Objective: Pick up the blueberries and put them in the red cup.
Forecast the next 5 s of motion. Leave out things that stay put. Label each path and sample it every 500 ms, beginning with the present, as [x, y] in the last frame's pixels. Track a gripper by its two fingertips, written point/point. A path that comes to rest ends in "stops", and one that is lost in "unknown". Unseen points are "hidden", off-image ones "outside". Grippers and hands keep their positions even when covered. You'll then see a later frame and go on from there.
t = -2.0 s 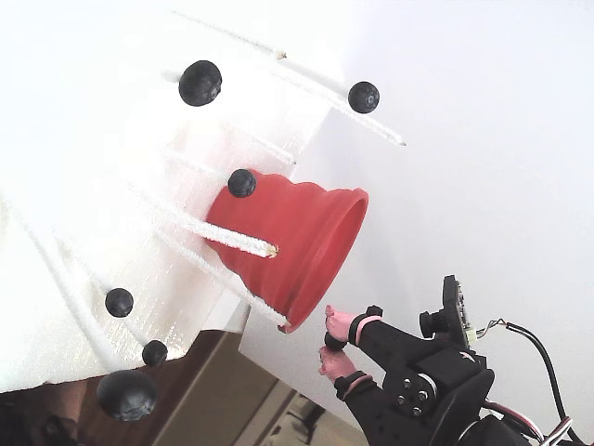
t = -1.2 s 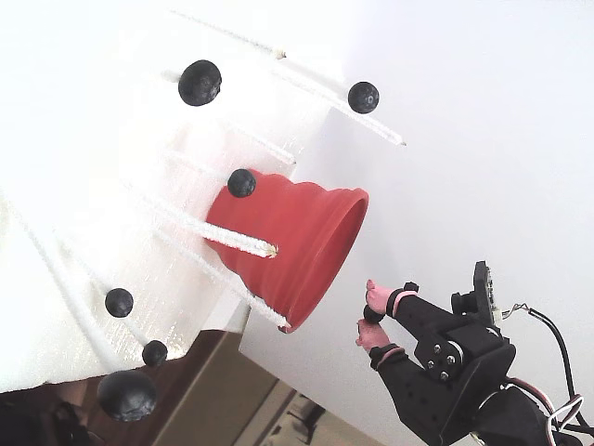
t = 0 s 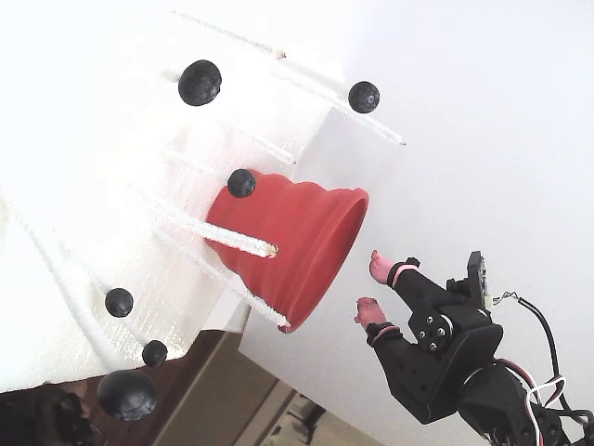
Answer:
black gripper with pink fingertips: [372, 262]/[361, 303] [376, 264]/[361, 304] [360, 247]/[343, 290] [345, 230]/[328, 273] [321, 209]/[306, 256] [300, 198]/[289, 243] [277, 197]/[269, 243] [242, 198]/[238, 247] [234, 194]/[232, 242] [232, 187]/[233, 234] [231, 181]/[234, 226]

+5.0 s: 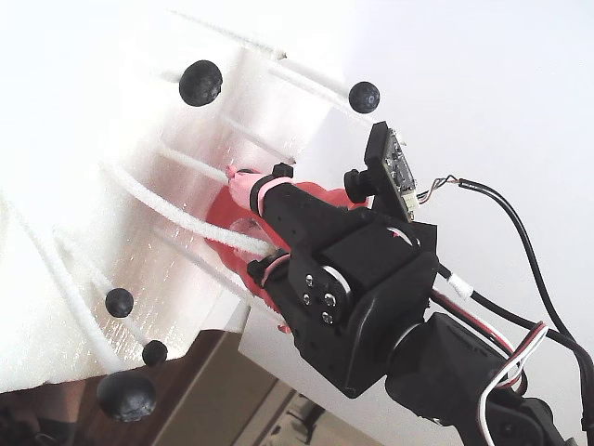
blueberry: [364, 98] [359, 91] [361, 97] [363, 104] [357, 98] [361, 98] [361, 101] [357, 108] [361, 102] stops
black gripper with pink fingertips: [231, 181]/[234, 226] [222, 172]/[226, 215] [224, 164]/[230, 205] [229, 156]/[236, 195] [228, 159]/[235, 195] [234, 158]/[241, 195] [236, 162]/[243, 199] [231, 171]/[239, 207] [236, 175]/[244, 208] [258, 172]/[265, 204] [250, 169]/[258, 204]

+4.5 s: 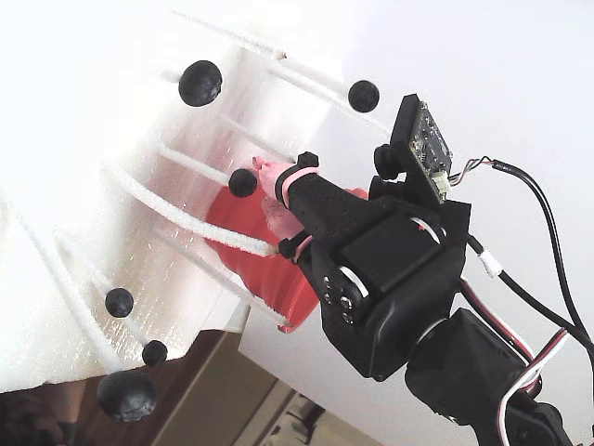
blueberry: [242, 183] [242, 185] [241, 187] [241, 184] [242, 182] [242, 185] [241, 189] [238, 199] [245, 206] [280, 204] [319, 216]
blueberry: [364, 97] [362, 100] [360, 104] [359, 95] [355, 93] [351, 95] [348, 96] [344, 101] [351, 100] [368, 89] [356, 98]
black gripper with pink fingertips: [258, 172]/[265, 204] [250, 169]/[258, 204] [242, 165]/[251, 204] [232, 161]/[241, 203] [226, 158]/[236, 201] [225, 163]/[233, 200] [223, 168]/[231, 202] [221, 180]/[228, 211] [227, 186]/[235, 217] [263, 182]/[270, 214] [302, 194]/[308, 226]

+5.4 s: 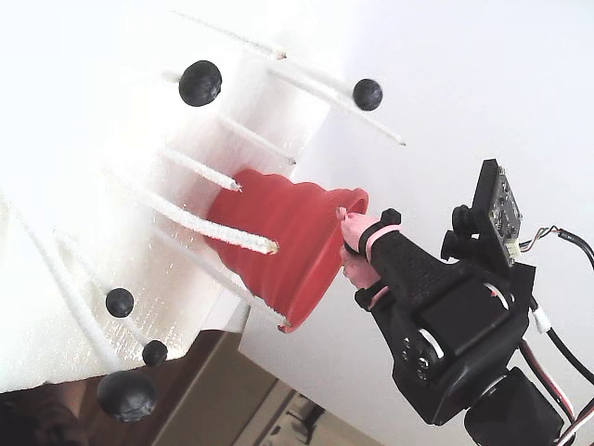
blueberry: [355, 242] [388, 270] [402, 294] [409, 316] [396, 319] hidden hidden hidden hidden hidden hidden
black gripper with pink fingertips: [343, 223]/[343, 253] [376, 250]/[376, 280] [392, 275]/[389, 303] [401, 297]/[395, 325] [389, 300]/[383, 330] [390, 293]/[382, 327] [391, 280]/[383, 317] [392, 261]/[382, 300] [392, 241]/[381, 282] [381, 225]/[371, 267] [376, 206]/[370, 246]

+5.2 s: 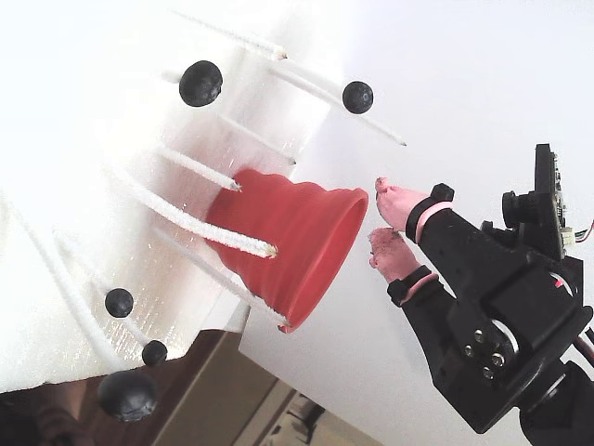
black gripper with pink fingertips: [379, 196]/[373, 235] [355, 177]/[355, 214] [339, 150]/[345, 191] [336, 119]/[345, 159] [350, 94]/[361, 134] [348, 90]/[361, 130] [346, 89]/[361, 128] [348, 83]/[362, 122] [349, 76]/[363, 115] [352, 73]/[366, 112] [355, 71]/[368, 110]

